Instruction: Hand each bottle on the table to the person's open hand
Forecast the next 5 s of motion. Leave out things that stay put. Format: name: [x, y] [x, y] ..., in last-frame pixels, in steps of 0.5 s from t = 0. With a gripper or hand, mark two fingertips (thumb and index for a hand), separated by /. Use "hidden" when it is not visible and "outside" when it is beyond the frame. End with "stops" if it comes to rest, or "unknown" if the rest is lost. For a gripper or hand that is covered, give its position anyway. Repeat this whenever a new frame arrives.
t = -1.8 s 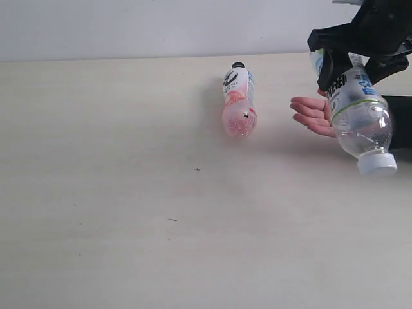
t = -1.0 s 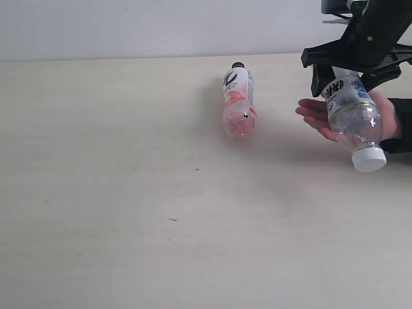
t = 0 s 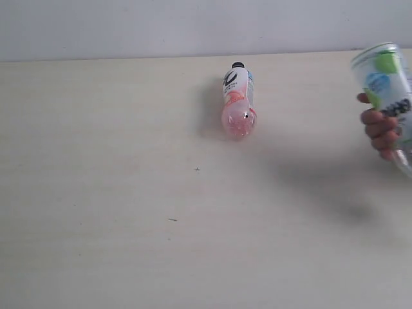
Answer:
pink bottle with black cap: [239, 101] [239, 101] [239, 101] [239, 101] [239, 101] [239, 101] [239, 101] [239, 101] [239, 101] [242, 103] [252, 65]
person's hand: [358, 97]/[362, 116] outside outside outside outside outside [323, 100]/[295, 107] [321, 102]/[292, 110] [318, 104]/[290, 113] stops
robot's right gripper: outside outside [312, 23]/[349, 18] [335, 76]/[357, 63] [345, 65]/[364, 58] [345, 65]/[364, 57] outside [215, 66]/[250, 66] [221, 97]/[255, 96] [225, 107]/[251, 106] [228, 67]/[256, 65]

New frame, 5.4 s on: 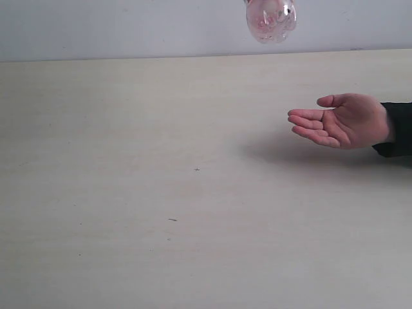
pink bottle with black cap: [268, 4] [338, 56] [387, 74] [365, 112] [358, 123] hidden hidden hidden hidden hidden hidden
person's hand: [318, 102]/[289, 113] [325, 103]/[298, 115] [327, 110]/[302, 124] [329, 110]/[303, 123] [332, 108]/[309, 116] outside outside outside outside outside outside
robot's right gripper: outside [298, 56]/[335, 46] [364, 83]/[407, 70] [334, 119]/[370, 112] [331, 129]/[364, 121] [326, 128]/[374, 116] [325, 75]/[382, 67] [397, 53]/[397, 53] outside outside outside

